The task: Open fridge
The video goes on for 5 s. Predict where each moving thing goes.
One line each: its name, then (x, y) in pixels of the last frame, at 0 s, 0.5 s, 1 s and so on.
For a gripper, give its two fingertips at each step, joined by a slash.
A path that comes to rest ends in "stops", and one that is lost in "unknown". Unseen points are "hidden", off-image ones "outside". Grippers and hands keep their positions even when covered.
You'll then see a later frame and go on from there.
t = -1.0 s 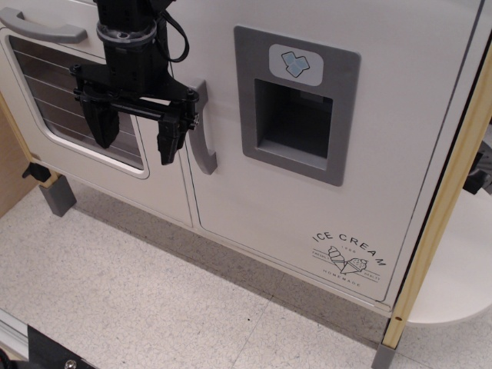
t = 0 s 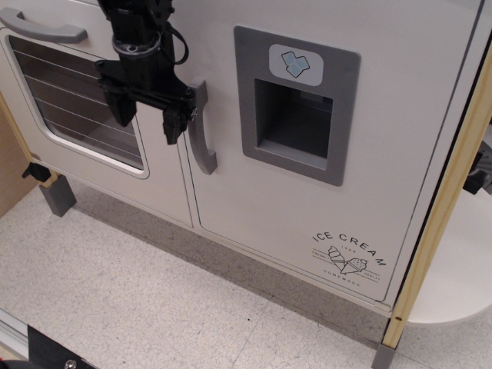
white toy fridge door: (314, 125) (314, 125) (314, 125) (314, 125) (314, 125) (303, 132) (286, 142) (285, 143) (286, 141) (286, 141) (281, 147)
black robot gripper: (125, 126)/(172, 144) (141, 126)/(187, 144) (157, 136)/(201, 154) (171, 129)/(211, 146) (181, 129)/(199, 135) (167, 152)/(185, 158) (125, 183)/(148, 197) (59, 185)/(103, 198) (17, 153)/(73, 154) (33, 113)/(93, 108) (45, 71)/(108, 62)

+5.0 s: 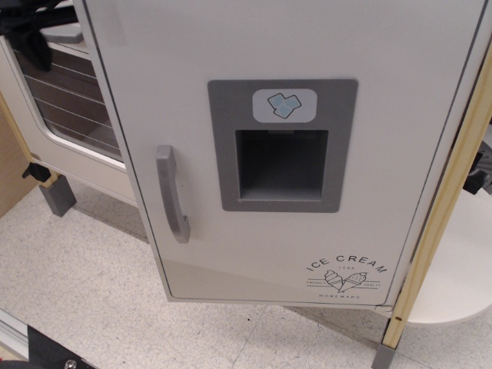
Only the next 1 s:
white toy fridge door: (281, 147) (273, 163) (289, 204)
black robot gripper: (45, 71)/(108, 62) (43, 90)/(108, 87) (37, 136)/(112, 146)

